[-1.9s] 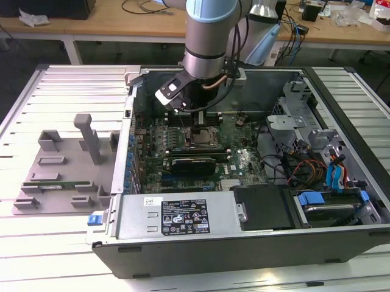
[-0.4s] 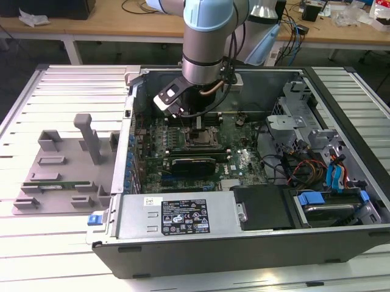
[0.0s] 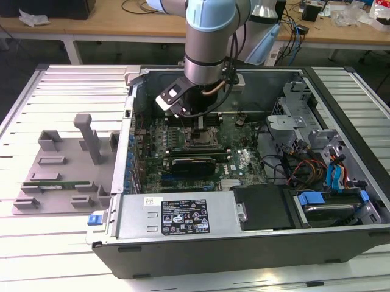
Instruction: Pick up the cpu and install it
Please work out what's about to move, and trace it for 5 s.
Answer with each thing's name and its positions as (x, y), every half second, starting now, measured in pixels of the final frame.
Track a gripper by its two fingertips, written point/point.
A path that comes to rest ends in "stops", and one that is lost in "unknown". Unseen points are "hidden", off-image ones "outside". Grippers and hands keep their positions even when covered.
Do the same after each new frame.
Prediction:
gripper: (196, 136)/(196, 136) (199, 135)/(199, 135) (200, 132)/(199, 132) (200, 129)/(200, 129) (200, 127)/(200, 127) (200, 125)/(200, 124) (201, 121)/(201, 120) (201, 119)/(201, 119) (201, 116)/(201, 116) (202, 115)/(202, 115) (202, 111)/(202, 110)

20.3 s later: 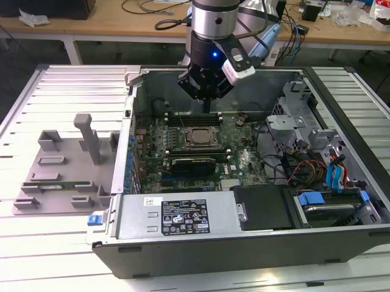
gripper: (206, 111)/(206, 111) (205, 111)/(205, 111) (203, 111)/(203, 111) (202, 111)/(202, 111) (201, 111)/(201, 111) (198, 111)/(198, 111) (191, 112)/(191, 112) (179, 113)/(179, 113) (173, 109)/(173, 109) (179, 109)/(179, 109) (180, 109)/(180, 109)

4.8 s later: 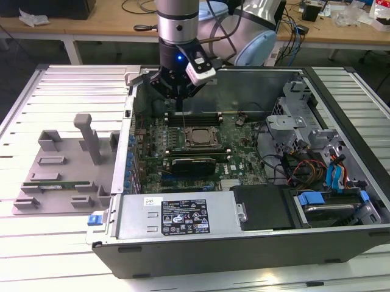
thin metal CPU socket lever: (183, 119) (184, 119) (185, 119) (185, 119) (187, 119) (197, 122) stops
gripper: (179, 109)/(179, 109) (181, 109)/(180, 109) (182, 109)/(181, 109) (183, 110)/(182, 110) (184, 110)/(183, 110) (185, 110)/(184, 110) (186, 110)/(185, 110) stops

